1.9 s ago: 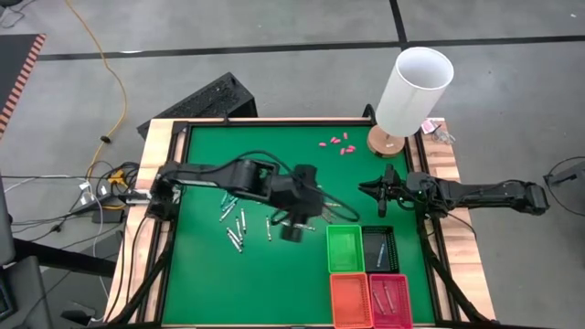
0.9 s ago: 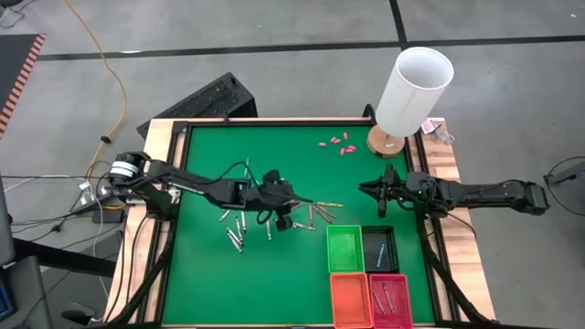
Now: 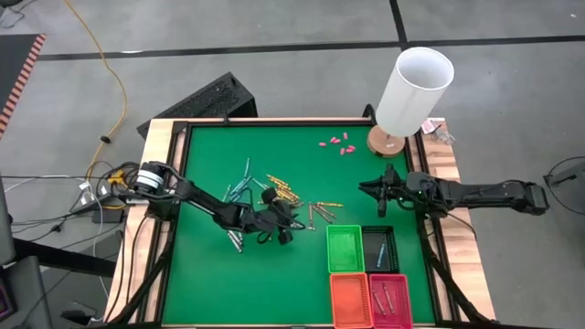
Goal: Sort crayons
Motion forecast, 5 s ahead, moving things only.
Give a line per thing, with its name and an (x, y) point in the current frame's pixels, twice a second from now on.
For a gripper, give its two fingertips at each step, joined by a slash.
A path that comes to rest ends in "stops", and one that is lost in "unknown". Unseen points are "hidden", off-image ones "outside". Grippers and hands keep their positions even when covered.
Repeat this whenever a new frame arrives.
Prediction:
pinkish-brown crayon: (295, 207) (295, 207) (295, 207) (297, 207) (315, 213) (344, 228) (364, 249) (388, 287) (392, 294) (391, 296) (390, 298)
robot's left gripper: (296, 208)/(298, 214) (293, 206)/(295, 212) (290, 208)/(292, 212) (293, 209)/(293, 210) (315, 216)/(315, 217) (341, 230)/(341, 230) (357, 249)/(357, 249) (383, 288)/(382, 288) (387, 289)/(387, 289) (385, 291)/(385, 291) (385, 294)/(383, 296)

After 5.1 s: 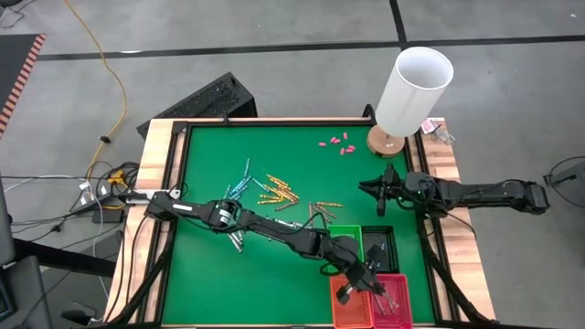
pinkish-brown crayon: (287, 207) (287, 207) (287, 207) hidden hidden (287, 207) (287, 207) (287, 207) (288, 207) (294, 207) (319, 210)
robot's left gripper: (384, 295)/(383, 297) (383, 298)/(382, 300) (390, 286)/(384, 295) (344, 238)/(340, 247) (305, 216)/(304, 226) (293, 200)/(295, 208) (285, 201)/(288, 209) (285, 205)/(288, 212) (282, 208)/(283, 209) (292, 208)/(292, 208) (321, 211)/(321, 212)

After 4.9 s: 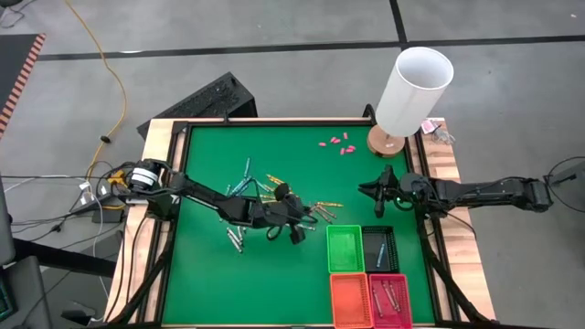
pinkish-brown crayon: (311, 207) (349, 225) (382, 270) (395, 297) (394, 302) (390, 301) (384, 301) (378, 300) stops
robot's left gripper: (315, 210)/(315, 210) (347, 227)/(347, 227) (383, 272)/(382, 272) (391, 297)/(391, 297) (388, 295)/(388, 296) (388, 293)/(386, 295) (393, 283)/(388, 291) (370, 228)/(368, 237) (321, 195)/(320, 204) (307, 198)/(312, 203) (315, 206)/(319, 211)

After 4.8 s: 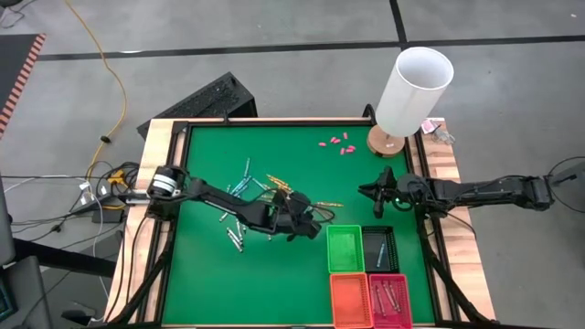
pinkish-brown crayon: hidden hidden hidden hidden hidden (337, 222) (363, 238) (368, 246) (371, 248) (376, 247) (385, 254)
robot's left gripper: (311, 203)/(316, 208) (310, 205)/(315, 209) (312, 214)/(317, 218) (313, 215)/(314, 215) (314, 209)/(314, 209) (347, 228)/(347, 228) (358, 239)/(358, 239) (365, 247)/(365, 247) (366, 248)/(366, 248) (371, 246)/(371, 246) (378, 252)/(378, 252)

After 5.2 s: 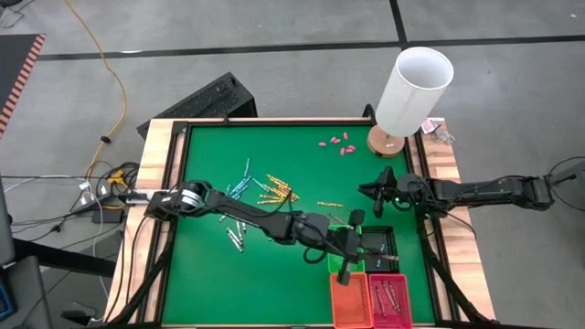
pinkish-brown crayon: (388, 257) (391, 277) (392, 291) (392, 293) (391, 295) (386, 292) (379, 286) stops
robot's left gripper: (384, 256)/(384, 256) (390, 277)/(390, 277) (389, 290)/(389, 290) (388, 290)/(388, 291) (388, 293)/(387, 295) (390, 287)/(386, 294) (383, 232)/(381, 240) (335, 213)/(332, 220) (326, 219)/(324, 225) (329, 209)/(327, 215) (327, 215)/(325, 220)

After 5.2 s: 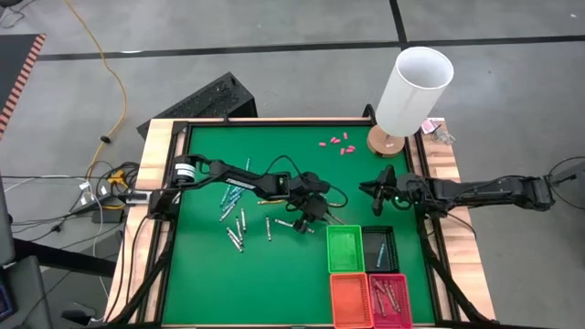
pinkish-brown crayon: (324, 218) (324, 218) (324, 218) (328, 211) (331, 204) (336, 204) (348, 227) (360, 249) (371, 269) (382, 288) (385, 294)
robot's left gripper: (330, 214)/(327, 219) (329, 218)/(327, 223) (321, 219)/(321, 220) (322, 213)/(322, 213) (321, 202)/(321, 202) (336, 207)/(336, 207) (349, 235)/(349, 236) (356, 250)/(356, 250) (383, 281)/(383, 282) (383, 289)/(383, 290) (382, 292)/(382, 293)

